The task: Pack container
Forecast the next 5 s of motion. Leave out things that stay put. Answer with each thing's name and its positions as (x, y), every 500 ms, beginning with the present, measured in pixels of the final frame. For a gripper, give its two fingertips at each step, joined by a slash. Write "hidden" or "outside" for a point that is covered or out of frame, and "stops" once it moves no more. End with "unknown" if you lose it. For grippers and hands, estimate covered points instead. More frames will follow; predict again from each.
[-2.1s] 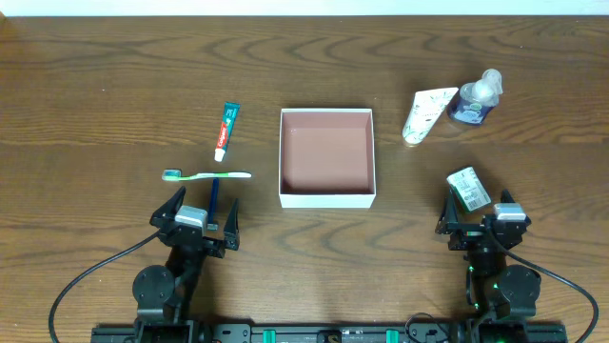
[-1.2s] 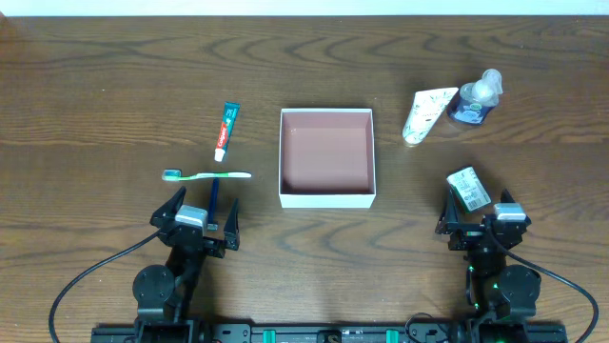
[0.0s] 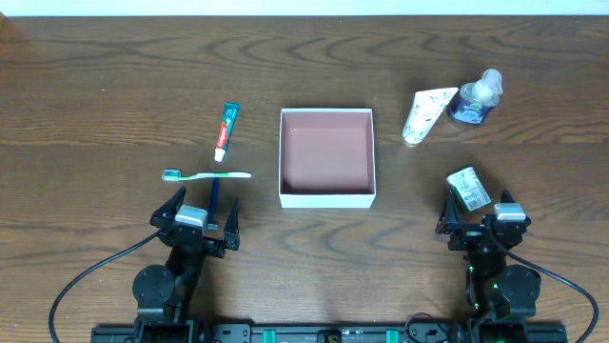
white lotion tube: (426, 113) (426, 113) (426, 113) (426, 113) (426, 113) (426, 113) (425, 115) (424, 118) (425, 120) (427, 116) (393, 100)
robot's right gripper: (449, 190)/(501, 191) (446, 188)/(499, 186) (421, 194)/(471, 169) (434, 97)/(488, 76) (433, 83)/(480, 68) (421, 95)/(456, 78) (422, 102)/(443, 90) (426, 107)/(437, 101) (432, 102)/(432, 102) (443, 92)/(443, 92) (415, 68)/(415, 68)

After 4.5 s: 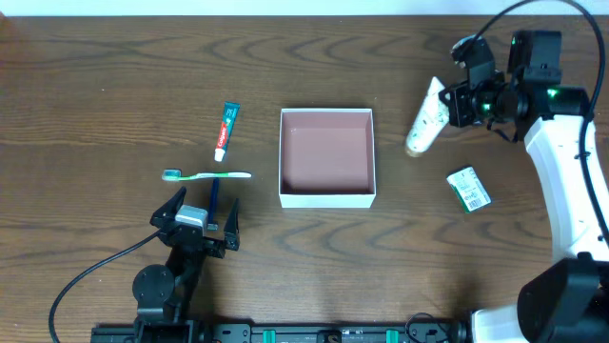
white lotion tube: (429, 117) (395, 101) (361, 86) (316, 105) (303, 113) (298, 112) stops
robot's right gripper: (443, 93)/(443, 93) (418, 68)/(418, 68) (370, 63)/(370, 63) (316, 84)/(316, 84) (301, 88)/(301, 88) (298, 88)/(298, 88) (287, 92)/(295, 91) (283, 90)/(291, 90) (293, 93)/(296, 93) (283, 88)/(305, 90) (276, 57)/(314, 55)

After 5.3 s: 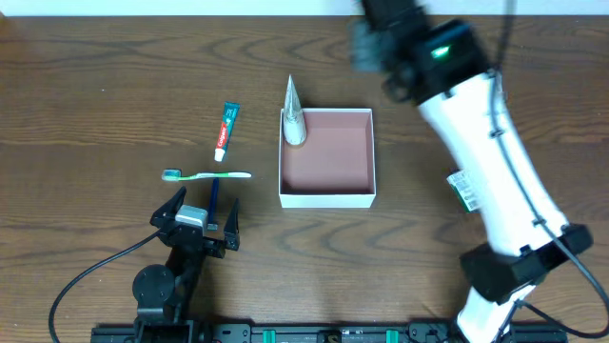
blue soap pump bottle: hidden (476, 99) (476, 99) (476, 99) (475, 99) (475, 100) (476, 102) (445, 102) (393, 100) (342, 98) (335, 105)
robot's right gripper: (379, 37)/(419, 40) (480, 26)/(526, 35) (481, 62)/(520, 68) (471, 79)/(502, 80) (473, 78)/(499, 79) (476, 79)/(489, 80) (471, 80)/(482, 80) (476, 54)/(488, 53) (377, 48)/(384, 45) (336, 59)/(342, 56) (326, 69)/(331, 66)

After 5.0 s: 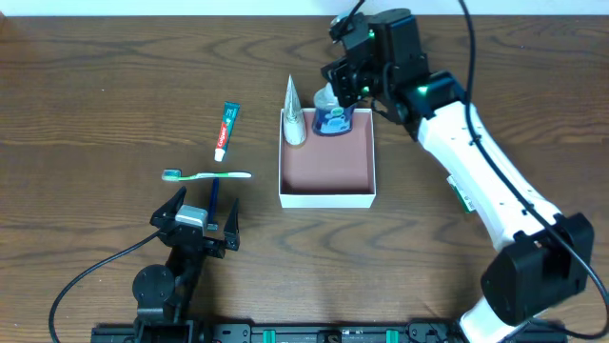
blue soap pump bottle: (335, 105) (330, 108) (327, 112) (324, 115) (324, 118) (327, 120) stops
robot's right gripper: (326, 69)/(331, 66) (319, 73)/(325, 70) (318, 81)/(324, 78) (312, 86)/(317, 83) (306, 85)/(321, 78) (305, 86)/(320, 78) (303, 76)/(321, 67) (326, 89)/(332, 86) (341, 123)/(341, 123) (340, 139)/(340, 139) (338, 140)/(338, 140)

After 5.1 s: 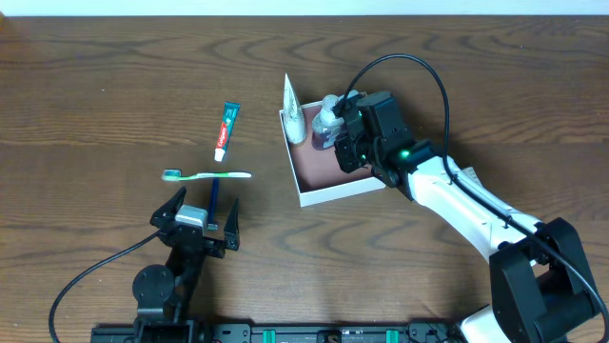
robot's right gripper: (338, 140)/(338, 140) (337, 137)/(337, 137) (333, 132)/(333, 132) (332, 126)/(332, 126) (330, 125)/(330, 125) (330, 137)/(330, 137) (356, 159)/(356, 159) (371, 166)/(371, 166) (374, 173)/(374, 173) (365, 185)/(365, 185) (351, 175)/(370, 169)

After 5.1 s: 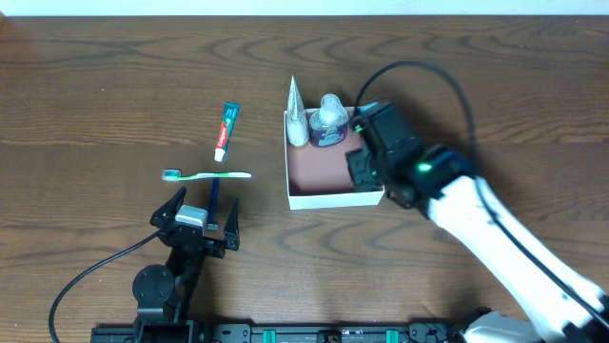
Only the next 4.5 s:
small green and white packet: hidden (468, 189) (468, 189) (468, 189) (468, 189) (465, 189) (459, 170) (422, 141) (365, 114) (359, 111)
robot's right gripper: (352, 163)/(375, 156) (439, 163)/(479, 166) (454, 181)/(503, 190) (453, 173)/(497, 182) (445, 188)/(483, 196) (453, 195)/(472, 199) (450, 182)/(469, 187) (396, 120)/(414, 119) (344, 115)/(362, 112) (348, 116)/(367, 113)

